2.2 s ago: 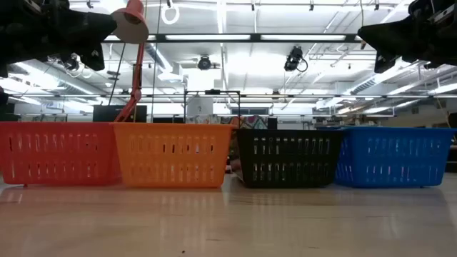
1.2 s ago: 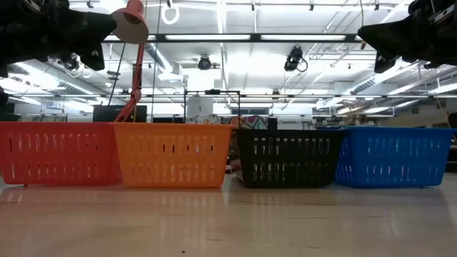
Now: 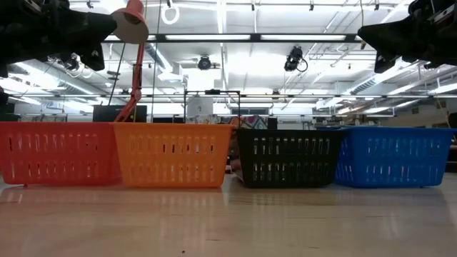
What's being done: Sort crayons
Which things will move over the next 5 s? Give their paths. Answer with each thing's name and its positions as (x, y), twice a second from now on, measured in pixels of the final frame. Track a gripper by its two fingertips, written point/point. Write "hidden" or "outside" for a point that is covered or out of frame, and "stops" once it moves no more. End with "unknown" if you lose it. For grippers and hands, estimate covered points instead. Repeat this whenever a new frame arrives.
robot's left gripper: (116, 24)/(112, 20) (116, 24)/(112, 19) (111, 5)/outside (112, 6)/(108, 1) (115, 11)/(114, 6) (111, 3)/outside (128, 19)/(129, 16) (147, 28)/(148, 25) stops
robot's right gripper: (359, 33)/(358, 34) (359, 33)/(358, 34) (358, 26)/(357, 27) outside (331, 49)/(332, 50) (302, 93)/(303, 93) (314, 140)/(314, 140) (328, 162)/(328, 161) (333, 172)/(333, 172) (333, 168)/(333, 168) (323, 129)/(324, 130)

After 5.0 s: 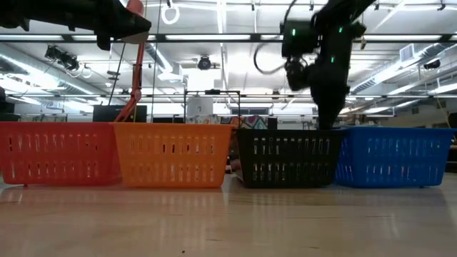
robot's right gripper: (323, 129)/(324, 130) (377, 101)/(378, 103) (380, 124)/(382, 128) (313, 114)/(314, 117) (300, 141)/(301, 141) (294, 154)/(296, 154) (295, 168)/(297, 167) (303, 172)/(304, 170) (295, 163)/(296, 162) (298, 164)/(299, 163) (304, 172)/(305, 170)

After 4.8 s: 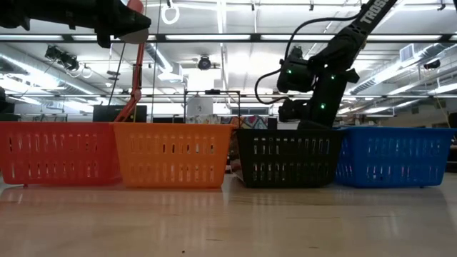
gray marker: hidden hidden hidden (316, 125) (351, 124) hidden hidden hidden hidden hidden hidden
robot's right gripper: (304, 172)/(305, 170) (305, 171)/(305, 171) (301, 156)/(301, 155) (328, 120)/(328, 121) (357, 121)/(357, 123) (314, 120)/(315, 122) (306, 150)/(308, 149) (307, 150)/(308, 149) (316, 167)/(317, 166) (315, 168)/(315, 167) (312, 160)/(312, 159)

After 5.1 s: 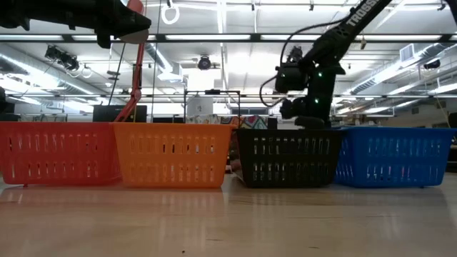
reddish-brown crayon: hidden hidden (277, 126) (283, 131) (266, 173) stops
robot's right gripper: (309, 156)/(309, 155) (294, 141)/(293, 141) (294, 125)/(291, 123) (286, 110)/(282, 107) (271, 103)/(259, 95) (271, 126)/(267, 122) (296, 146)/(297, 144) (294, 158)/(296, 157) (293, 170)/(294, 168) (296, 170)/(296, 170) (292, 145)/(293, 145)

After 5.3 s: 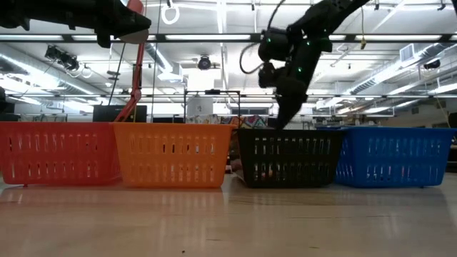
black plastic basket: (287, 158) (287, 158) (293, 158) (299, 158) stops
blue plastic basket: (391, 156) (391, 156) (398, 157) (405, 157) stops
dark crayon: (270, 129) (218, 85) hidden hidden hidden hidden hidden hidden hidden hidden hidden
robot's right gripper: (277, 129)/(277, 129) (226, 88)/(225, 88) (207, 138)/(204, 135) (198, 117)/(190, 107) (226, 110)/(223, 104) (268, 142)/(270, 140) (286, 158)/(288, 156) (293, 168)/(295, 167) (297, 169)/(297, 169) (298, 152)/(298, 152) (349, 95)/(349, 96)

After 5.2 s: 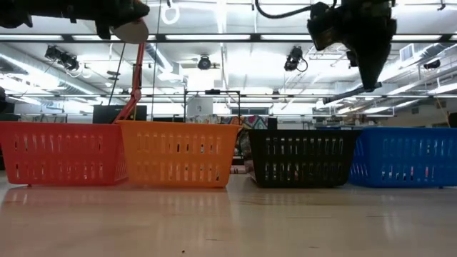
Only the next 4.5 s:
robot's left gripper: (148, 12)/(149, 9) (148, 6)/(149, 4) (177, 28)/(178, 27) (200, 65)/(201, 65) (210, 94)/(211, 94) (218, 127)/(220, 126) (219, 151)/(220, 151) (214, 166)/(215, 167) (210, 171)/(210, 171) (211, 166)/(212, 166)
robot's right gripper: (370, 88)/(370, 90) (377, 116)/(377, 118) (315, 90)/(315, 92) (294, 85)/(296, 86) (305, 99)/(306, 99) (296, 86)/(297, 87) stops

